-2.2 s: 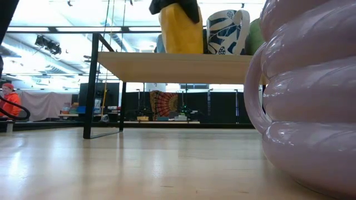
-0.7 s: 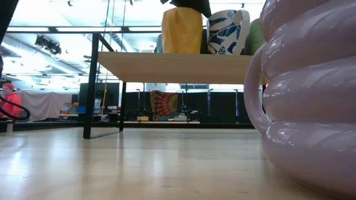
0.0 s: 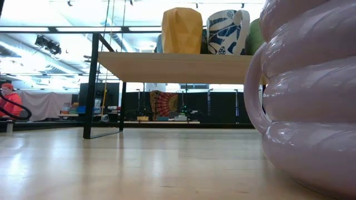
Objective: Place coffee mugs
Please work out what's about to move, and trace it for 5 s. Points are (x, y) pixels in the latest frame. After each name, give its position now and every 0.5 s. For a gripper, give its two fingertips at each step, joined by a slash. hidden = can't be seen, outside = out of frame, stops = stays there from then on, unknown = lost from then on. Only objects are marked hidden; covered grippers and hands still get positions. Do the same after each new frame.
yellow faceted mug: (182, 32) (182, 32) (184, 33) (186, 34) (187, 35) stops
robot's left gripper: outside outside (151, 31)/(159, 29) (165, 30)/(173, 28) (178, 36)/(186, 34) (178, 36)/(186, 34) (180, 27)/(188, 25) (147, 26)/(150, 25) (130, 24)/(129, 22) (127, 12)/(127, 11) (114, 29)/(113, 28)

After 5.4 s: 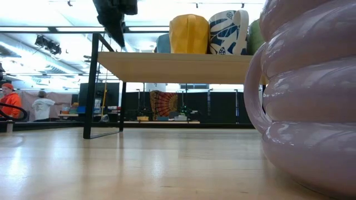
robot's left gripper: (124, 46)/(124, 45) (148, 51)/(148, 50) (155, 60)/(155, 60) (161, 58)/(161, 57) (156, 57)/(155, 56) (142, 3)/(142, 1) outside outside outside outside outside

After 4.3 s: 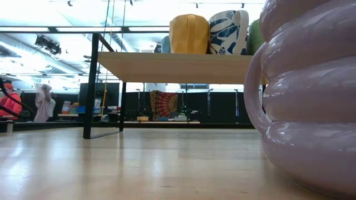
teal mug with white handle: hidden hidden hidden hidden hidden hidden hidden (0, 87) (15, 86) (22, 88) (24, 89)
robot's left gripper: outside outside outside outside outside outside outside outside (38, 70)/(40, 68) (55, 72)/(66, 60) (50, 31)/(50, 15)

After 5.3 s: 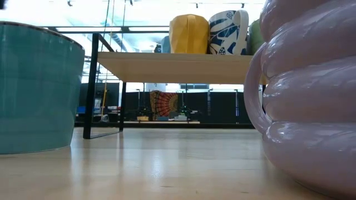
teal mug with white handle: (24, 89) (24, 89) (24, 89) (27, 89) (32, 90) (36, 90) (55, 73) (77, 52) (92, 28) (94, 2) (136, 5)
robot's left gripper: outside outside outside outside outside outside outside (12, 69)/(13, 63) outside outside outside

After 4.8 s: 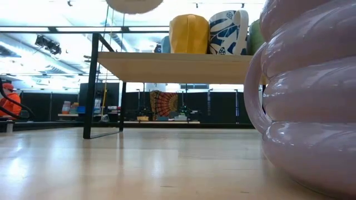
teal mug with white handle: (132, 0) (141, 13) (140, 19) (137, 22) (136, 25) (137, 27) (137, 28) (135, 25) (133, 22) (139, 18) (139, 23)
robot's left gripper: outside outside (110, 4)/outside (112, 16)/(108, 13) (121, 28)/(116, 26) (126, 36)/(122, 35) (132, 36)/(126, 37) (126, 33)/(121, 32) (122, 30)/(117, 29) (125, 19)/(120, 18) (128, 31)/(123, 29)

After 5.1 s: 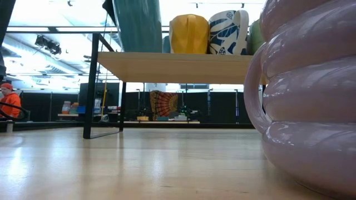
teal mug with white handle: (139, 23) (139, 24) (139, 26) (139, 27) (140, 28) (140, 28) (140, 28) (140, 28) (141, 33) (142, 37) (142, 41)
robot's left gripper: (127, 33)/(122, 31) (126, 39)/(119, 36) (131, 44)/(121, 41) (138, 46)/(126, 45) (138, 25)/(131, 25) outside (143, 4)/outside (143, 21)/(141, 16) (138, 24)/(136, 23) (137, 28)/(135, 27) (139, 36)/(137, 35)

